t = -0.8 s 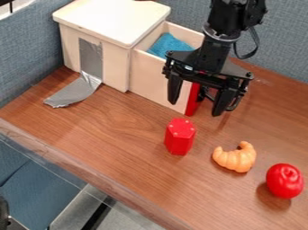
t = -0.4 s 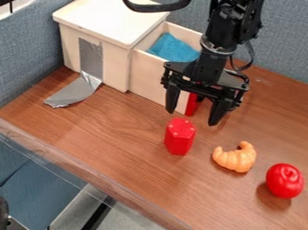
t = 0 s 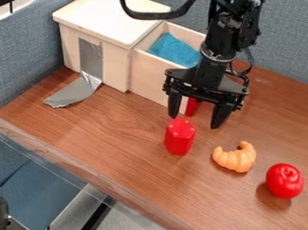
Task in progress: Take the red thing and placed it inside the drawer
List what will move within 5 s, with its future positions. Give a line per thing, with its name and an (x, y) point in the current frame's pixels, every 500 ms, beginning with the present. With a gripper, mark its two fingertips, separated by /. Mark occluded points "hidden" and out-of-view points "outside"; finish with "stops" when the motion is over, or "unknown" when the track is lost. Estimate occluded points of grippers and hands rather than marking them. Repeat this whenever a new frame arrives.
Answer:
red hexagonal block: (180, 136) (179, 137) (178, 137) (175, 137) (175, 136) (177, 134) (181, 128) (185, 121) (188, 98) (191, 71) (191, 52)
black robot gripper: (173, 118)/(214, 128) (171, 121)/(210, 130) (170, 124)/(207, 131) (162, 134)/(200, 141) (156, 143)/(194, 151) (157, 144)/(192, 151) (163, 139)/(196, 145) (166, 132)/(200, 139) (168, 109)/(203, 116) (171, 82)/(205, 89) (172, 63)/(205, 69)

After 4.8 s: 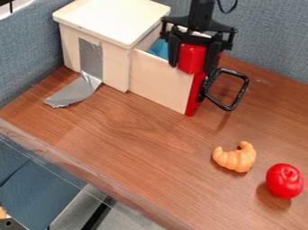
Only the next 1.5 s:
red hexagonal block: (192, 55) (188, 47) (184, 46) (180, 57)
black robot gripper: (173, 66)/(207, 73) (171, 57)/(202, 63) (167, 53)/(198, 59) (161, 56)/(194, 64)

